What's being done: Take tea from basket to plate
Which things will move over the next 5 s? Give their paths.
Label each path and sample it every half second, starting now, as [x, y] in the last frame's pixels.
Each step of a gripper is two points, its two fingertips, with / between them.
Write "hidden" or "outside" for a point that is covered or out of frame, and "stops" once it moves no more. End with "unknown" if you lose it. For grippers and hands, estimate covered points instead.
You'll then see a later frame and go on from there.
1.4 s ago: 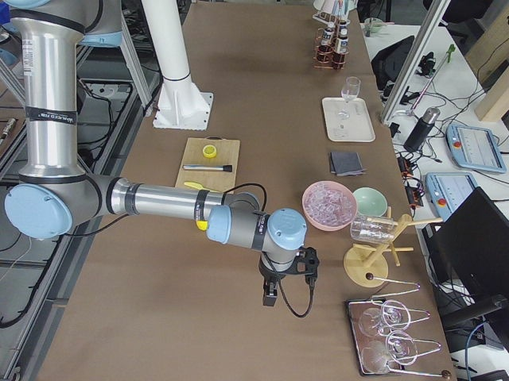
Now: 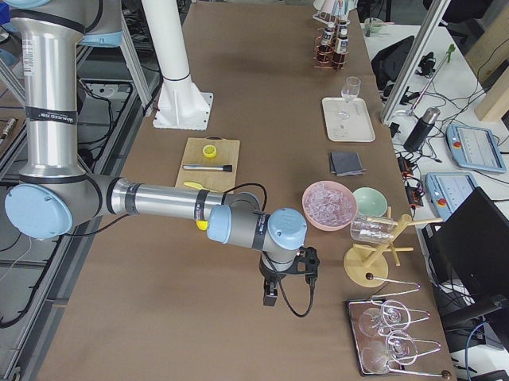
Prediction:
copper wire basket: [330, 46] [330, 46] [330, 46] [330, 46] [330, 46] [330, 46] [330, 46] [330, 46] [331, 44] [329, 37] [321, 36]
tea bottle with white cap: [340, 49] [340, 49] [340, 49] [340, 49] [340, 49] [340, 49] [340, 49] [340, 49] [341, 48] [340, 41] [331, 39]
tea bottle with white cap: [325, 44] [325, 44] [325, 44] [325, 44] [325, 44] [325, 44] [325, 44] [325, 44] [325, 41] [323, 32] [314, 30]
tea bottle with white cap: [338, 39] [338, 39] [338, 39] [338, 39] [338, 39] [338, 39] [338, 39] [338, 39] [339, 37] [336, 28] [327, 25]
robot's left gripper: outside/[279, 3] outside/[290, 2] outside/[303, 2] outside outside outside/[331, 2] [349, 5]/[332, 8] [347, 8]/[333, 10] [342, 9]/[338, 10] outside outside

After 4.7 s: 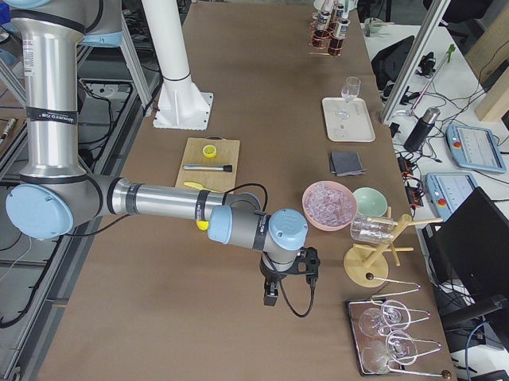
copper wire basket: [328, 33] [315, 38] [302, 42] [288, 55] [274, 76] [267, 88] [263, 96] [259, 104] stops
tea bottle with white cap: [338, 36] [326, 41] [313, 46] [300, 60] [285, 81] [278, 93] [273, 101] [269, 109] stops
tea bottle with white cap: [321, 28] [308, 32] [295, 37] [281, 51] [266, 71] [259, 83] [255, 91] [251, 98] stops
tea bottle with white cap: [334, 23] [322, 27] [309, 30] [297, 43] [284, 63] [277, 74] [273, 81] [269, 89] stops
robot's left gripper: outside outside outside [301, 17]/[296, 17] [286, 35]/[281, 35] [271, 49]/[266, 49] [266, 59]/[262, 59] stops
robot's right gripper: [269, 268]/[267, 298] [273, 262]/[272, 292] [274, 254]/[273, 283] [282, 226]/[282, 253] [294, 181]/[292, 205] [299, 139]/[297, 159] [294, 115]/[292, 135] [286, 99]/[283, 118] [281, 93]/[274, 109] [281, 82]/[271, 96] [278, 82]/[269, 95]

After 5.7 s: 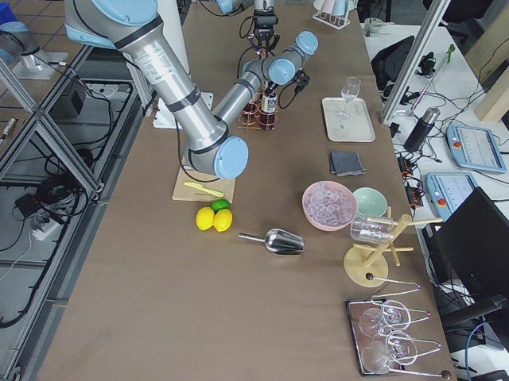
copper wire basket: [259, 104] [259, 104] [259, 104] [259, 104] [259, 103] [260, 101] [266, 92] [275, 80] [286, 66] [293, 52] [303, 46]
tea bottle with white cap: [269, 109] [283, 99] [297, 89] [314, 87] [336, 100] [348, 113] stops
tea bottle with white cap: [251, 98] [251, 98] [251, 98] [251, 98] [251, 98] hidden [261, 80] [267, 73] [278, 60] [285, 46] [295, 40]
tea bottle with white cap: [269, 89] [269, 89] [269, 89] [269, 89] [269, 88] [272, 86] [276, 77] [284, 65] [293, 51] [301, 38] [310, 33]
robot's left gripper: [265, 63]/[261, 63] [265, 62]/[260, 62] [265, 62]/[260, 62] [265, 62]/[260, 62] [265, 62]/[260, 62] [265, 56]/[260, 56] [270, 48]/[265, 48] [281, 34]/[277, 35] [292, 21]/[287, 21] [300, 4]/[296, 5] [309, 1]/[304, 2]
robot's right gripper: [270, 88]/[266, 94] [275, 85]/[271, 91] [297, 67]/[292, 73] [317, 61]/[313, 67] [338, 80]/[335, 85] [351, 94]/[349, 100] [352, 96]/[351, 102] [352, 96]/[352, 103] [351, 86]/[352, 101] [341, 90]/[343, 106] [315, 129]/[318, 146]

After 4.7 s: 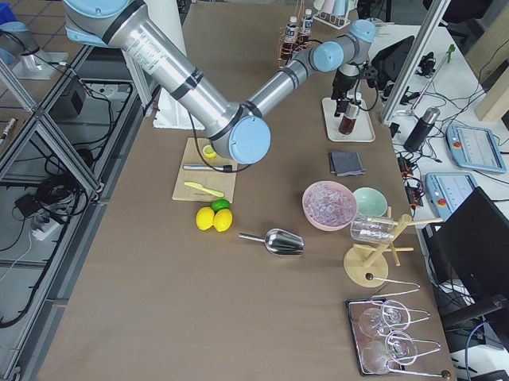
copper wire basket: [297, 46] [308, 45] [319, 45] [328, 44] [335, 43] stops
tea bottle with white cap: [289, 40] [300, 40] [311, 40] [321, 40] [329, 41] stops
tea bottle with white cap: [304, 33] [315, 34] [326, 35] [335, 34] [343, 34] stops
robot's left gripper: [304, 1]/[300, 2] [314, 1]/[310, 2] [328, 4]/[324, 5] [339, 4]/[335, 6] [346, 6]/[342, 7] [347, 7]/[343, 9] [348, 8]/[344, 9] [351, 6]/[341, 9] [354, 3]/[338, 8] outside/[335, 2] outside
robot's right gripper: [333, 100]/[336, 116] [300, 159]/[303, 179] [266, 215]/[267, 238] [251, 251]/[248, 278] stops

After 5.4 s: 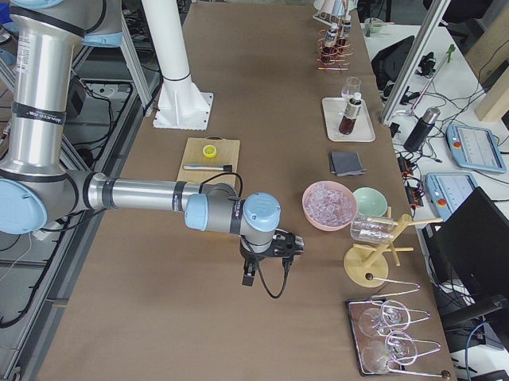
robot's left gripper: outside outside outside [293, 1]/[292, 6] outside outside stops

